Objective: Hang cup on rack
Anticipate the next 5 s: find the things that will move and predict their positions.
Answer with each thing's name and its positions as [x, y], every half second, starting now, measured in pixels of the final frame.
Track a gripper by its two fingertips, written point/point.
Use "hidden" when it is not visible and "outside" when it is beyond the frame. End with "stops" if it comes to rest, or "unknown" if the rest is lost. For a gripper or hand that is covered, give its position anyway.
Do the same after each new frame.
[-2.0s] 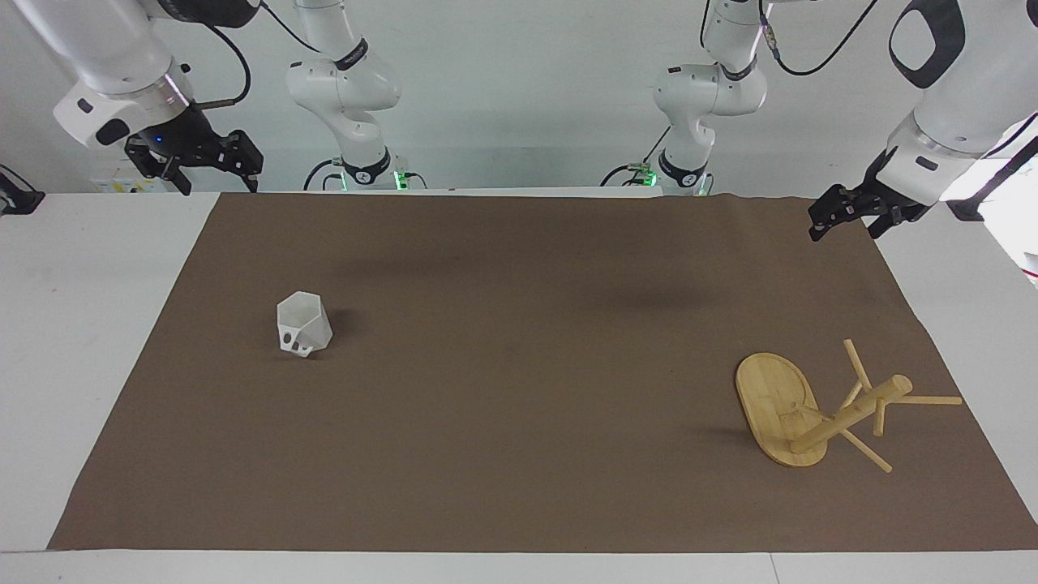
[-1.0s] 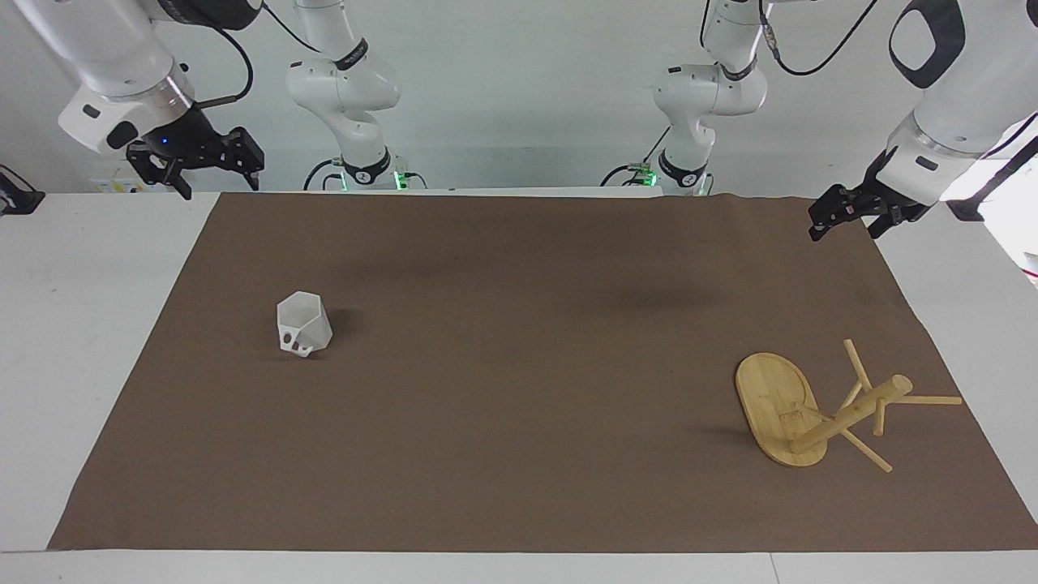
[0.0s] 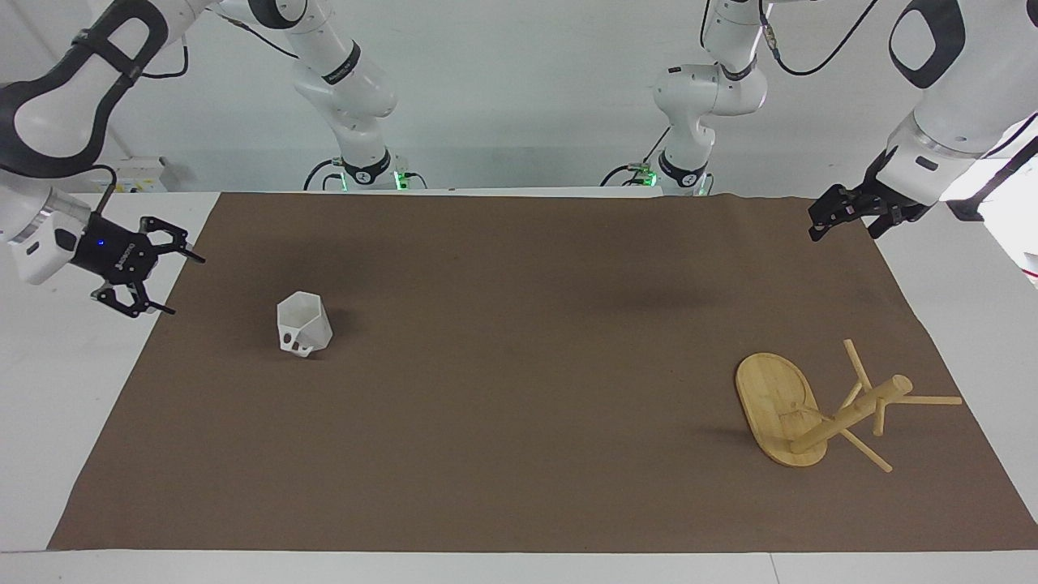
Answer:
white hexagonal cup: [303, 324] [303, 324] [303, 324] [303, 324] [303, 324] [303, 324] [303, 324] [302, 326] [303, 325] [352, 315] [451, 314]
robot's right gripper: [175, 313]/[201, 267] [224, 334]/[240, 292] [264, 346]/[277, 306] [273, 343]/[284, 303] [285, 342]/[295, 302] [289, 346]/[301, 306] [298, 348]/[309, 308] [306, 349]/[317, 310] [314, 344]/[322, 313] [361, 335]/[365, 304] [469, 341]/[469, 307]

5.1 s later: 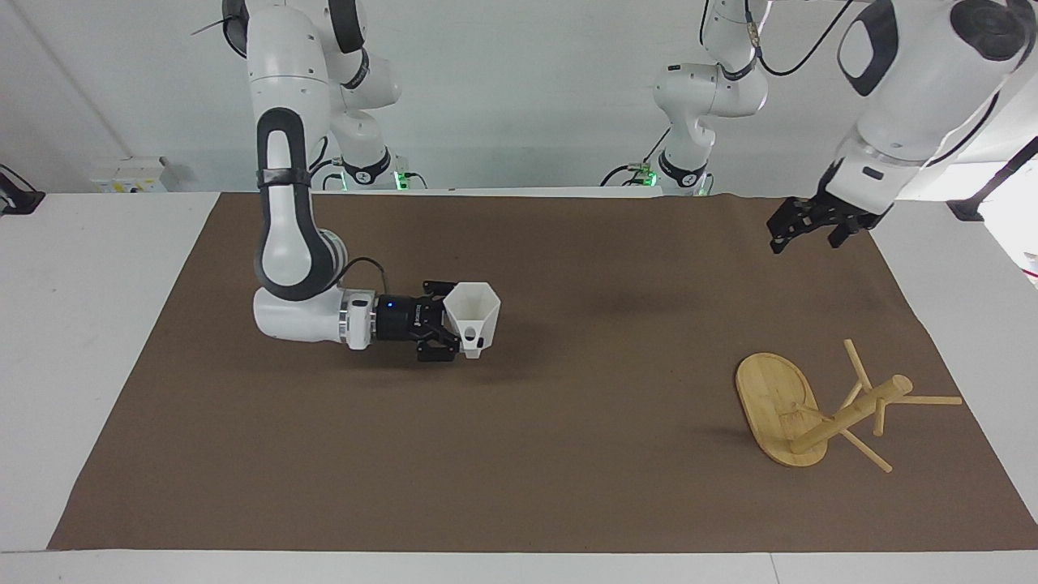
white hexagonal cup: [472, 315] [538, 308] [571, 302] [577, 296] [577, 293] [578, 293] [594, 311] [621, 341] [657, 355] [715, 366] [748, 390]
robot's left gripper: [779, 248]/[833, 242] [647, 258]/[696, 246] [599, 273]/[646, 259] [595, 289]/[636, 276] [600, 291]/[613, 287] [603, 289]/[606, 288] [611, 293]/[614, 292] [652, 333]/[654, 332] [678, 336]/[679, 335] [736, 347]/[736, 347] [763, 368]/[763, 367]
robot's right gripper: [485, 341]/[485, 306] [553, 334]/[553, 299] [582, 322]/[587, 287] [581, 320]/[588, 286] [581, 319]/[588, 285] [582, 319]/[589, 284] [566, 330]/[577, 287] [443, 350]/[453, 307] [318, 333]/[331, 285] [256, 308]/[286, 264] [197, 246]/[252, 217]

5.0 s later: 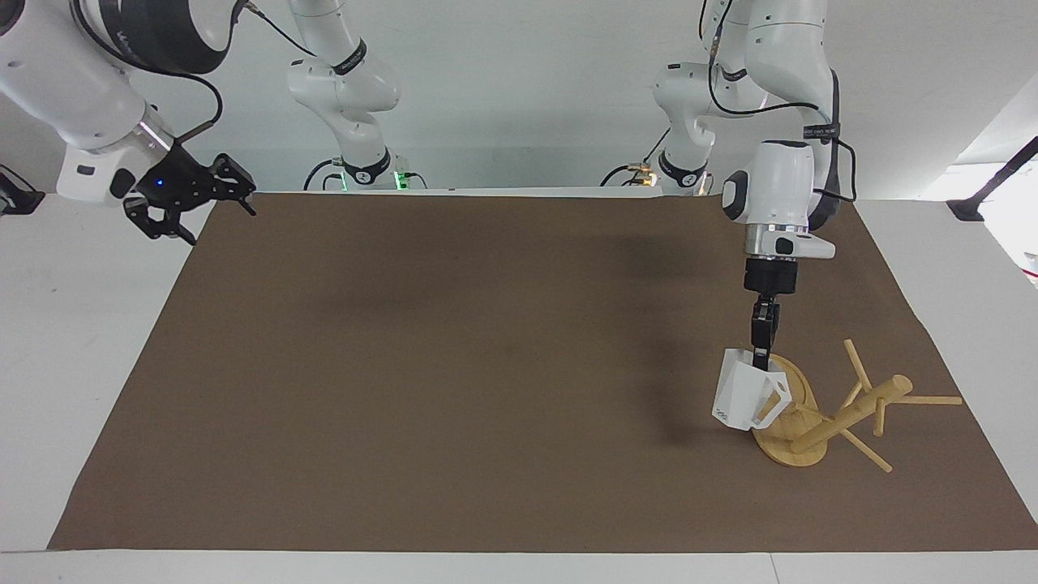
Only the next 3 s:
white hexagonal cup: [749, 391] [759, 401] [775, 404] [791, 417] [798, 428] stops
robot's left gripper: [763, 369]/[763, 368] [774, 380]/[774, 379] [787, 380]/[787, 380] [797, 381]/[797, 379] [794, 374]/[794, 363] [780, 307]/[800, 281] [781, 240]/[831, 231]
robot's right gripper: [195, 241]/[251, 214] [183, 185]/[245, 179] [191, 193]/[251, 188] stops

